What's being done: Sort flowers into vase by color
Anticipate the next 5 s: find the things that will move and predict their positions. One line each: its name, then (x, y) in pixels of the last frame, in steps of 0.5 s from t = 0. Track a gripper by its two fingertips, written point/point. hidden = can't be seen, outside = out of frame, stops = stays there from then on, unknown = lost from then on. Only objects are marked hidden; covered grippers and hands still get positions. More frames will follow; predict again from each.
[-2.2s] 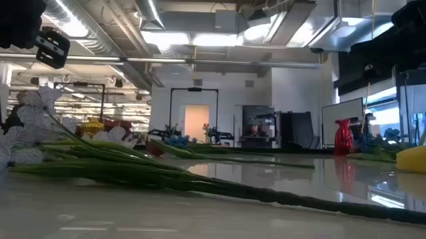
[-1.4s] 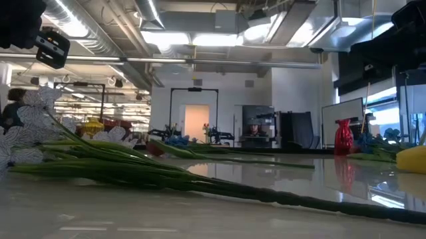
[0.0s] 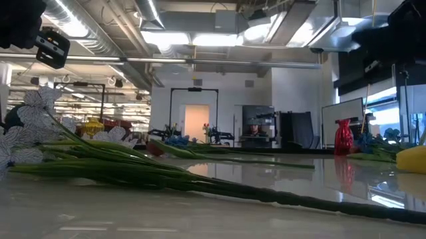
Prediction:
blue flower bunch: (385, 146) (385, 146) (385, 146) (385, 146) (385, 146) (385, 146) (372, 133) (332, 126) (301, 142) (303, 135) (306, 127)
red tulip: (379, 155) (379, 155) (379, 155) (379, 155) (379, 155) (379, 155) (368, 140) (331, 131) (303, 149) (304, 146) (304, 143)
robot's right gripper: (354, 32)/(353, 33) (329, 59)/(328, 60) (331, 98)/(332, 98) (399, 119)/(407, 124) (379, 128)/(392, 126) (383, 154)/(396, 151) (379, 140)/(381, 140) (333, 112)/(336, 111) (313, 126)/(325, 127) (319, 157)/(330, 154) (330, 125)/(332, 124)

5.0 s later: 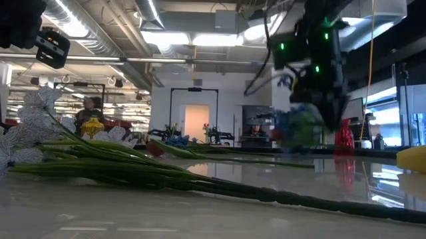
blue flower bunch: (306, 127) (298, 66) (317, 57) (296, 58) (329, 40) (318, 57) (315, 68) (316, 68) (318, 73) (316, 76) (302, 81)
red tulip: (304, 143) (313, 153) stops
red glass vase: (344, 138) (344, 138) (344, 138) (344, 138) (344, 138) (344, 138) (344, 138) (343, 138) (338, 138) (328, 138) (312, 137)
robot's right gripper: (330, 125)/(332, 124) (305, 66)/(306, 66) (327, 66)/(328, 66) (297, 74)/(297, 74) (324, 61)/(324, 61) (323, 74)/(323, 74) (324, 82)/(325, 82) (324, 78)/(324, 78) (325, 91)/(326, 91) (316, 93)/(317, 93) (301, 91)/(309, 92)

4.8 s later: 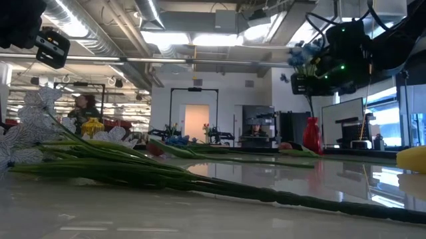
blue flower bunch: (304, 74) (299, 91) (298, 93) (299, 96) (300, 99) (301, 98) stops
red tulip: (311, 153) (311, 153) (311, 153) (311, 153) (311, 153) (303, 149) (278, 116) (272, 67) (292, 54) (299, 48) (297, 62)
robot's right gripper: (307, 92)/(309, 92) (298, 94)/(310, 93) (306, 101)/(318, 101) (307, 127)/(320, 130) (300, 149)/(313, 151) (309, 159)/(313, 159) (276, 119)/(277, 119) (265, 63)/(265, 63) (300, 34)/(300, 34) (301, 40)/(302, 40) (295, 61)/(296, 61)

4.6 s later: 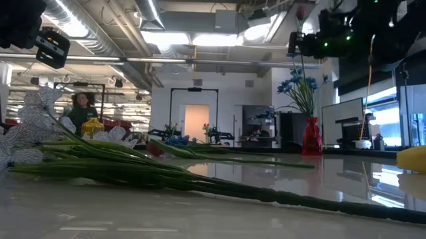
red tulip: (301, 47) (296, 66) (294, 81) (298, 83) stops
blue flower bunch: (206, 147) (206, 147) (206, 147) (206, 147) (206, 147) (206, 147) (206, 147) (206, 147) (206, 147) (210, 147) (233, 148)
robot's right gripper: (300, 46)/(300, 46) (295, 64)/(295, 64) (295, 81)/(296, 81) (296, 80)/(306, 78) (295, 57)/(306, 57) (281, 31)/(288, 33) (235, 30)/(243, 35) (227, 111)/(235, 110) (246, 150)/(255, 146) (252, 156)/(257, 153) (283, 147)/(284, 147)

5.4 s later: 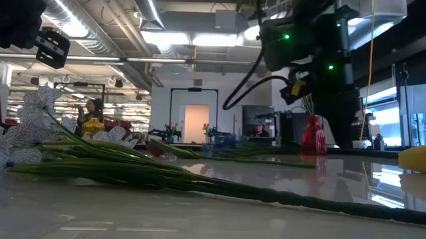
blue flower bunch: (264, 149) (266, 150) (264, 150) (254, 145) (266, 118) (292, 77) (318, 35) (317, 45) (310, 69) (310, 80) (309, 81)
robot's right gripper: (339, 143)/(339, 142) (290, 119)/(295, 115) (257, 149)/(266, 143) (260, 159)/(262, 157) (227, 84)/(227, 84) (274, 24)/(274, 24) (316, 30)/(317, 30) (309, 53)/(310, 54) (304, 71)/(305, 71) (302, 83)/(303, 83) (301, 83)/(308, 83)

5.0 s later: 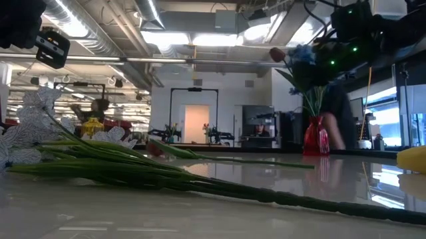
red tulip: (212, 156) (212, 156) (212, 156) (212, 156) (212, 156) (212, 156) (212, 156) (220, 156) (259, 156) (298, 156) (304, 155)
robot's right gripper: (301, 83)/(308, 83) (310, 89)/(321, 89) (302, 72)/(307, 78) (302, 42)/(301, 51) (272, 35)/(272, 45) (215, 105)/(224, 109) (190, 149)/(200, 150) (199, 159)/(201, 159) (294, 157)/(294, 156) (311, 159)/(311, 152) (300, 159)/(300, 158)

